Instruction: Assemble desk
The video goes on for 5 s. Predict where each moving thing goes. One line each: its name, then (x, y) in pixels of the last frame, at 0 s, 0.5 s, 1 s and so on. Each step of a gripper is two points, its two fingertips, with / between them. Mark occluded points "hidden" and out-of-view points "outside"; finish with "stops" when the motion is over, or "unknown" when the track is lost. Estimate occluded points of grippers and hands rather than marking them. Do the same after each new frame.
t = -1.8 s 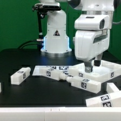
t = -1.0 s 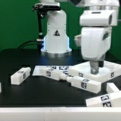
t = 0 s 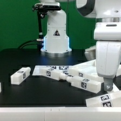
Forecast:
white desk leg: (108, 101) (108, 101) (103, 100) (98, 99) (83, 86) (69, 73) (58, 66) (41, 66) (25, 66) (17, 66) (9, 66)
gripper: (109, 89)/(112, 82) (112, 98)/(114, 90) (115, 104)/(117, 95) (115, 101)/(116, 97) (93, 79)/(93, 77) (88, 75)/(87, 73) (74, 66)/(72, 65) (48, 64)/(46, 62) (44, 65)/(42, 62) (26, 63)/(24, 60) (19, 61)/(14, 59)

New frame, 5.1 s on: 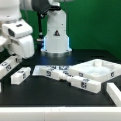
white desk leg: (7, 66) (5, 70) (5, 72) stops
gripper: (17, 62)/(13, 59) (16, 65)/(11, 62) (16, 69)/(12, 67) (17, 70)/(8, 64) (20, 58)/(12, 52) (24, 57)/(17, 51) (31, 60)/(31, 52) (30, 60)/(34, 52) (33, 61)/(42, 54) (42, 64)/(57, 60) (43, 66)/(57, 62)

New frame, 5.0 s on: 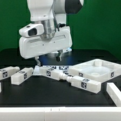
white desk leg: (52, 73) (52, 73) (54, 73) (48, 73) (45, 73) (44, 74) stops
gripper: (43, 66)/(57, 62) (47, 73)/(60, 69) (48, 74)/(56, 72) (41, 74)/(47, 72) (41, 73)/(48, 72) (40, 74)/(47, 73) (35, 73)/(51, 70) (48, 68)/(65, 63) (60, 69)/(76, 65) (73, 72)/(88, 67) (75, 81)/(88, 75)

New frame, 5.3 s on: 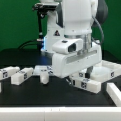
white desk leg: (85, 84) (84, 84) (72, 75) (69, 71) (61, 74) (60, 75) stops
gripper: (74, 85)/(87, 79) (75, 85)/(85, 80) (65, 73)/(72, 71) (63, 69)/(70, 68) (55, 73)/(62, 72) (55, 73)/(62, 72) (60, 64)/(76, 61) (62, 63)/(79, 61) (72, 60)/(88, 62) (78, 60)/(90, 63) (81, 64)/(93, 68)

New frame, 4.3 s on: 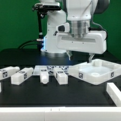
white desk top: (97, 71) (98, 72) (99, 73) (100, 72) (102, 69) (104, 62) (99, 50) (96, 66) (94, 64) (85, 69) (81, 70)
gripper: (74, 60)/(88, 62) (80, 63)/(92, 66) (82, 66)/(94, 70) (87, 67)/(89, 68) (90, 61)/(91, 61) (90, 57)/(91, 57) (85, 46)/(86, 46) (85, 58)/(86, 58) (87, 56)/(87, 56) (78, 60)/(79, 60) (75, 60)/(75, 61)

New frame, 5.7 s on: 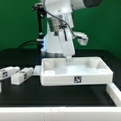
white desk top: (76, 71) (77, 84) (78, 91) (79, 97) (80, 98) stops
gripper: (70, 62)/(70, 62) (71, 74)/(71, 75) (69, 77)/(70, 78) (74, 87)/(74, 88) (74, 85)/(75, 89) (76, 71)/(83, 78) (70, 72)/(85, 75) (70, 73)/(90, 73) (67, 75)/(84, 72) (65, 73)/(82, 70) (61, 71)/(79, 69)

